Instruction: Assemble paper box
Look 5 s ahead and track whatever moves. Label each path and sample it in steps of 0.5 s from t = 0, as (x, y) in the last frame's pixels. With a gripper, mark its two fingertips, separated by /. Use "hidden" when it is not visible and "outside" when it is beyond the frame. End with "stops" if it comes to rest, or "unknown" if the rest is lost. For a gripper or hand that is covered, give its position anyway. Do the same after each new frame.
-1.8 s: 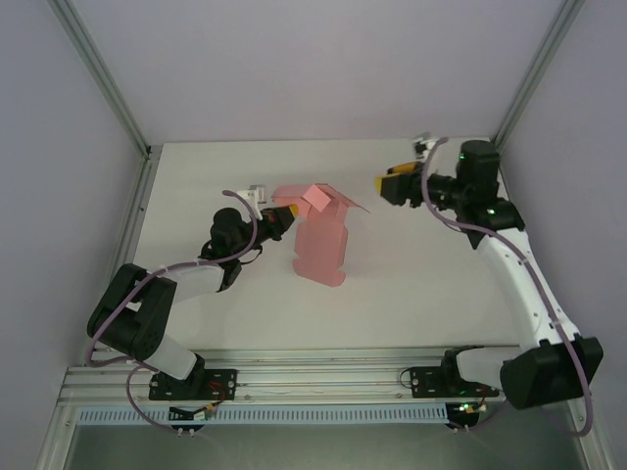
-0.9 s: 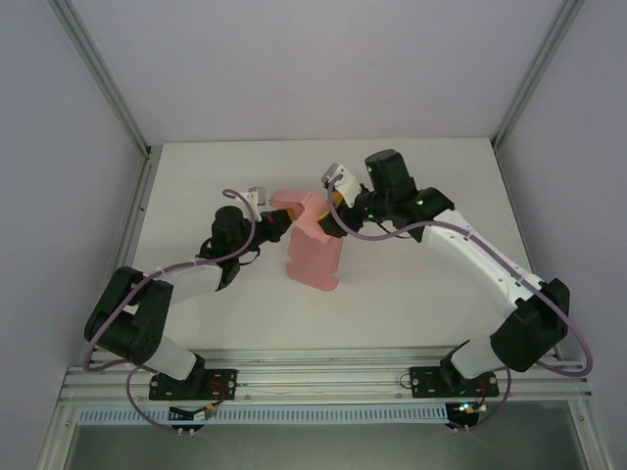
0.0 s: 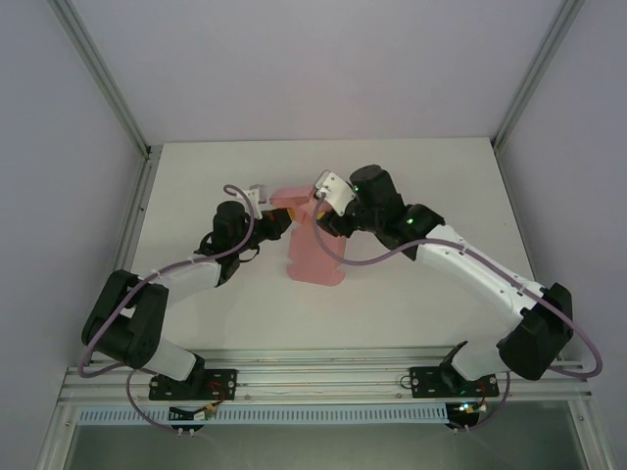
pink paper box: (313, 234) (319, 215) (324, 207) (330, 217) (321, 235) (302, 251) (300, 263) (309, 263) stops
robot's left gripper: (293, 211)/(293, 211) (290, 211)/(290, 211) (285, 211)/(286, 211) (291, 217)/(291, 217) (285, 216)/(285, 216) (287, 218)/(287, 218) (313, 236)/(313, 236) (325, 237)/(323, 251) (334, 187)/(343, 223) (202, 203)/(242, 201) (182, 231)/(221, 222)
robot's right gripper: (323, 211)/(335, 194) (344, 171)/(344, 171) (340, 162)/(340, 161) (347, 171)/(348, 170) (339, 201)/(373, 181) (403, 217)/(439, 220) (420, 230)/(456, 240) (422, 234)/(458, 245) (415, 239)/(452, 248) (357, 233)/(386, 220) (318, 244)/(325, 228)

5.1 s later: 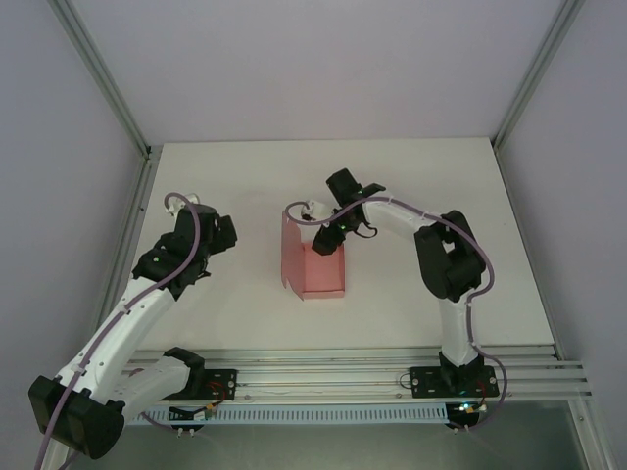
pink paper box: (312, 262) (293, 247) (319, 236) (330, 230) (330, 229) (328, 227) (325, 225) (322, 222) (319, 228) (313, 238) (304, 251)
robot's left gripper: (182, 232)/(221, 223) (185, 230)/(224, 221) (204, 219)/(241, 213) (241, 212)/(274, 220) (283, 194)/(301, 211) (297, 212)/(298, 214) (297, 206)/(297, 206) (299, 207)/(299, 207) (298, 221)/(298, 221) (285, 231)/(306, 233) (245, 229)/(279, 223)
robot's right gripper: (318, 246)/(325, 232) (325, 242)/(325, 242) (362, 243)/(363, 243) (351, 240)/(379, 242) (372, 217)/(391, 211) (362, 215)/(366, 213) (354, 207)/(355, 207) (352, 200)/(353, 200) (350, 216)/(351, 216) (345, 226)/(346, 226) (337, 235)/(339, 235)

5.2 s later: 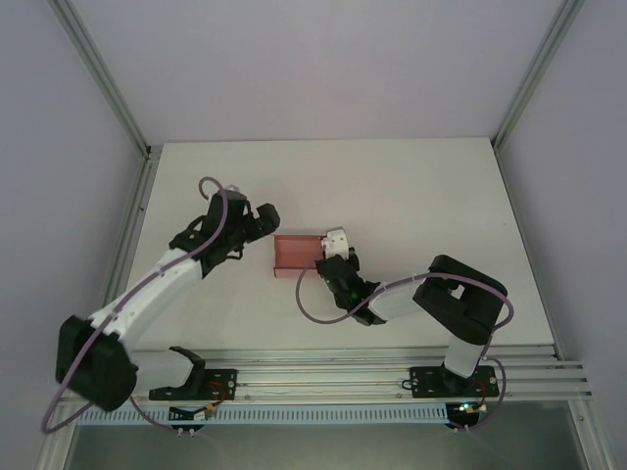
pink paper box: (301, 256) (299, 266) (309, 264) (308, 265) (308, 264) (312, 259) (315, 255) (316, 253) (317, 252) (313, 248) (308, 245)
robot's left gripper: (239, 226)/(271, 214) (255, 257)/(280, 248) (261, 263)/(284, 259) (256, 251)/(280, 247) (254, 264)/(275, 258) (288, 232)/(307, 230) (240, 184)/(268, 185) (256, 236)/(274, 246) (283, 232)/(291, 237) (268, 227)/(282, 236) (272, 224)/(282, 233)
robot's right gripper: (333, 239)/(336, 238) (327, 253)/(339, 249) (330, 261)/(364, 254) (350, 252)/(372, 255) (349, 267)/(368, 268) (322, 291)/(339, 289) (365, 261)/(389, 258) (353, 232)/(367, 225) (348, 236)/(354, 233) (350, 235)/(350, 234) (344, 235)/(344, 234)

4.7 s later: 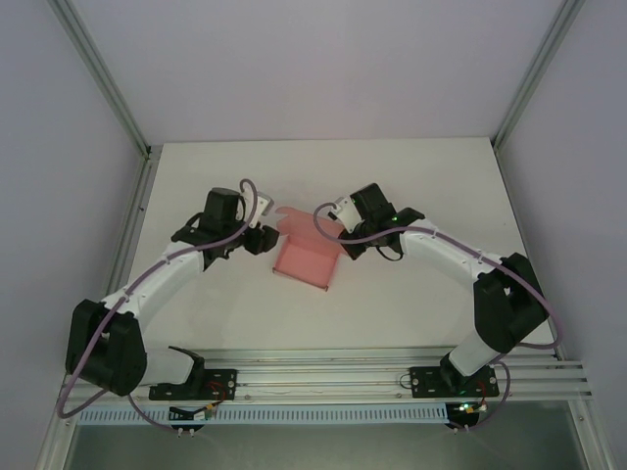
pink paper box: (311, 247) (308, 243) (309, 236) (309, 242) (309, 248) (308, 254) (304, 260) (304, 261) (309, 260) (316, 259) (316, 261)
robot's left gripper: (261, 222)/(276, 232) (279, 227)/(282, 230) (283, 220)/(283, 220) (291, 224)/(292, 224) (292, 237)/(292, 237) (272, 252)/(291, 256) (238, 232)/(271, 225) (265, 258)/(286, 254) (273, 261)/(288, 259) (284, 257)/(294, 256) (287, 259)/(292, 258)
robot's right gripper: (346, 237)/(347, 236) (343, 234)/(343, 234) (343, 226)/(343, 226) (348, 218)/(348, 218) (344, 229)/(344, 229) (343, 244)/(344, 244) (338, 249)/(339, 249) (332, 264)/(341, 262) (323, 277)/(357, 264) (330, 237)/(360, 237) (328, 245)/(353, 252)

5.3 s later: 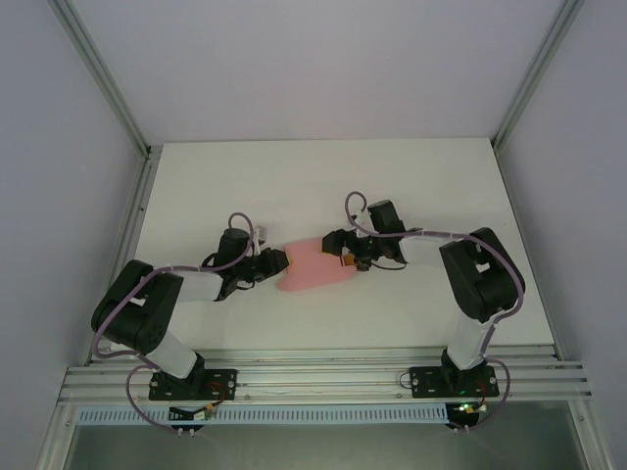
pink paper box: (315, 263) (320, 257) (324, 251) (324, 253) (323, 247) (322, 256) (319, 269) (318, 274) (318, 274) stops
robot's left gripper: (286, 260)/(290, 258) (282, 259)/(292, 256) (305, 231)/(326, 262) (315, 241)/(323, 275) (314, 240)/(318, 256) (308, 253)/(309, 268) (312, 265)/(311, 279) (312, 265)/(310, 279) stops
robot's right gripper: (321, 249)/(340, 260) (323, 252)/(331, 258) (337, 239)/(344, 250) (336, 239)/(341, 254) (339, 231)/(343, 257) (390, 203)/(416, 213) (363, 260)/(377, 240) (355, 266)/(362, 253) (355, 261)/(358, 255) (353, 257)/(353, 257) (345, 249)/(346, 249)

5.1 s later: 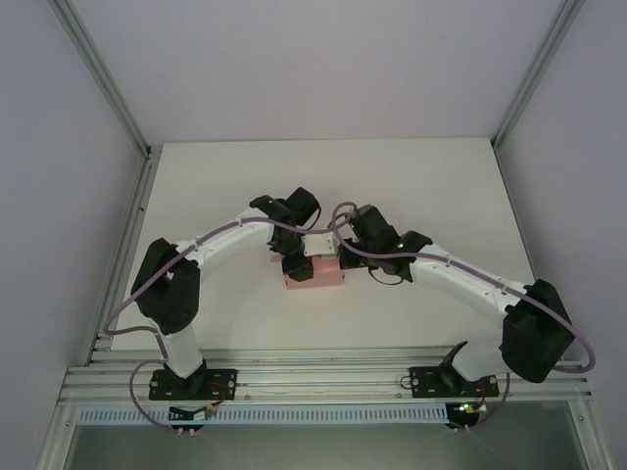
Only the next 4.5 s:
robot's left gripper: (309, 262)/(309, 274) (309, 262)/(310, 274) (313, 261)/(313, 273) (313, 262)/(313, 274) (313, 262)/(313, 273) (312, 261)/(311, 273) (312, 260)/(312, 273) (312, 255)/(313, 272) (312, 222)/(320, 254) (269, 243)/(284, 265)

